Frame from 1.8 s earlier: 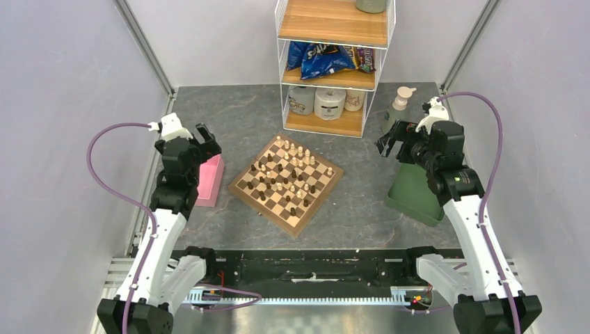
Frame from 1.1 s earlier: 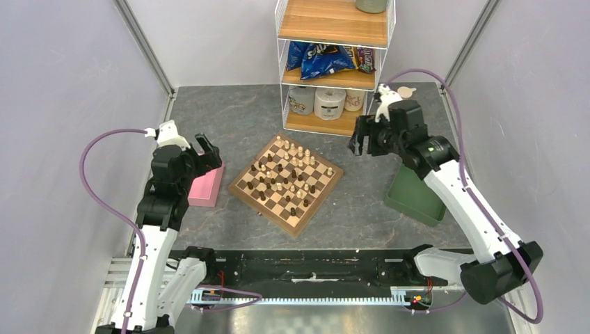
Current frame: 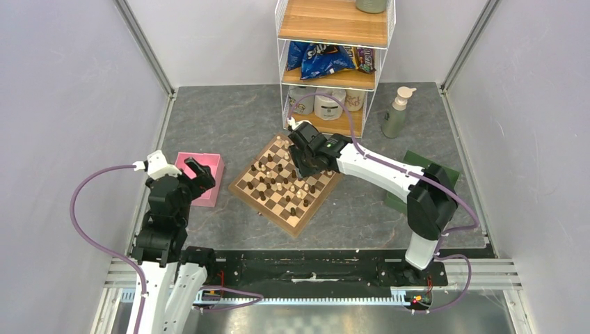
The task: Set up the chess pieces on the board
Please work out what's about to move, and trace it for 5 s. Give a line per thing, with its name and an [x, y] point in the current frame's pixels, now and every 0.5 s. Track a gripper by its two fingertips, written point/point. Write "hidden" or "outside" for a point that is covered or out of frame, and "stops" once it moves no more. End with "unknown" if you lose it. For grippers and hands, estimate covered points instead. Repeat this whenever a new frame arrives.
light wooden chess piece: [279, 186] [279, 186] [279, 186] [279, 186] [279, 186] [279, 186] [279, 186] [279, 186] hidden hidden [322, 163]
robot's right gripper: [300, 173]/[309, 169] [298, 176]/[305, 173] [278, 183]/[286, 179] [278, 184]/[286, 179] [275, 184]/[282, 179] [276, 185]/[281, 183] [277, 185]/[278, 184] [277, 182]/[277, 182] [302, 158]/[302, 158] [323, 157]/[323, 157] [322, 160]/[323, 159]

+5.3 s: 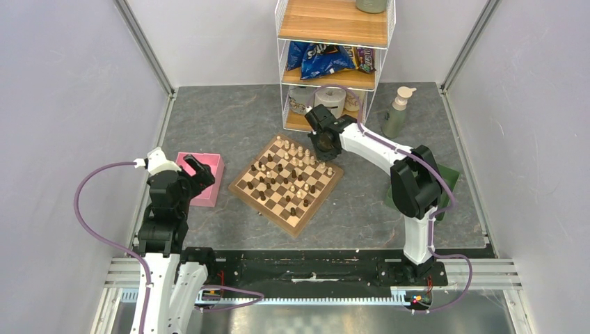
light wooden pawn: [306, 186] [306, 186] [306, 186] [306, 186] [306, 186] [306, 186] [306, 183] [309, 173] [310, 169] [310, 169] hidden
robot's right gripper: [322, 161]/[323, 161] [321, 163]/[323, 162] [318, 162]/[324, 160] [301, 172]/[307, 169] [303, 181]/[308, 178] [305, 185]/[309, 183] [306, 179]/[307, 179] [311, 168]/[312, 167] [309, 167]/[310, 167] [307, 168]/[311, 166] [302, 163]/[308, 161]

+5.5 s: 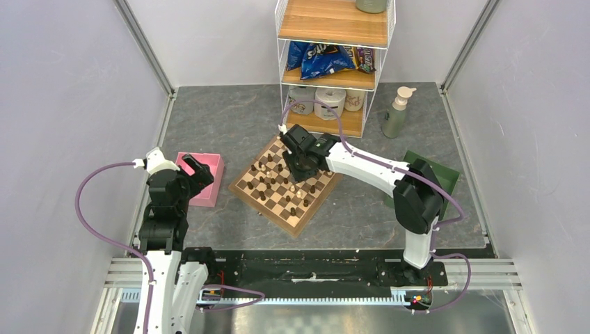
light wooden pawn: [300, 194] [300, 194] [300, 194] [300, 194] [307, 183] [314, 172] stops
robot's right gripper: [295, 181]/[300, 179] [294, 189]/[299, 186] [296, 192]/[301, 190] [298, 192]/[300, 191] [301, 185]/[301, 184] [316, 169]/[316, 169] [316, 168]/[317, 168] [316, 170]/[317, 170] [316, 170]/[318, 169] [312, 171]/[318, 170] [293, 180]/[299, 178]

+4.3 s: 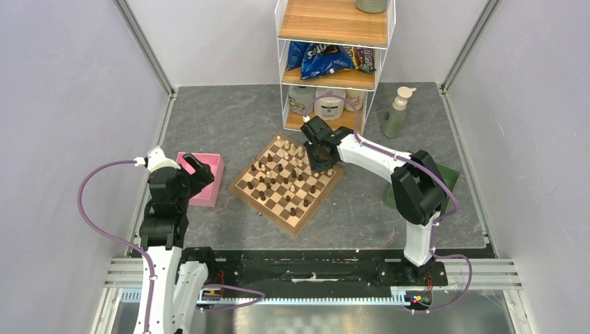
light wooden pawn: [292, 188] [292, 188] [292, 188] [292, 188] [292, 188] [292, 188] hidden [324, 178] stops
robot's right gripper: [314, 171]/[318, 170] [298, 177]/[305, 175] [291, 184]/[297, 182] [290, 185]/[295, 183] [289, 186]/[294, 184] [292, 187]/[293, 186] [304, 169]/[305, 168] [324, 174]/[325, 174] stops

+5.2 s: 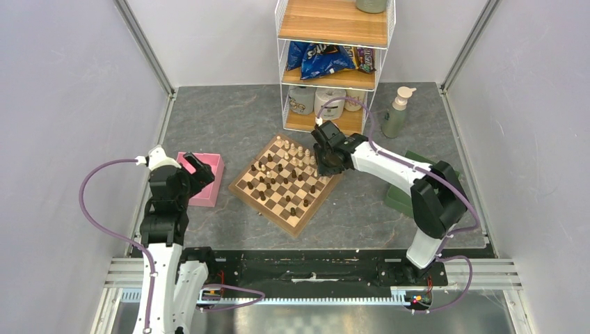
light wooden pawn: [269, 173] [269, 173] [269, 173] [269, 173] [269, 172] [269, 168] [280, 146] [280, 148] stops
robot's right gripper: [319, 174]/[325, 173] [277, 164]/[284, 162] [266, 167]/[273, 165] [265, 172]/[271, 170] [267, 175]/[271, 173] [268, 168]/[270, 168] [278, 142]/[279, 142] [278, 147]/[279, 147] stops

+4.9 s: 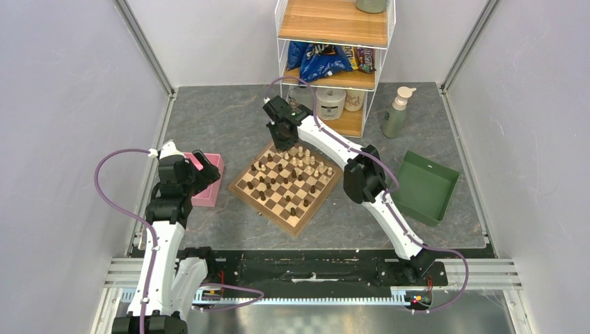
robot's left gripper: [194, 182]/[215, 168] [195, 181]/[216, 168] [195, 181]/[216, 168] [204, 169]/[226, 159] [247, 156]/[263, 155] [255, 166]/[267, 164] [258, 165]/[268, 162] [259, 166]/[267, 164] stops
robot's right gripper: [280, 151]/[282, 150] [277, 152]/[283, 150] [266, 146]/[273, 143] [276, 153]/[283, 150] [322, 148]/[329, 148] [333, 144]/[339, 144] stops

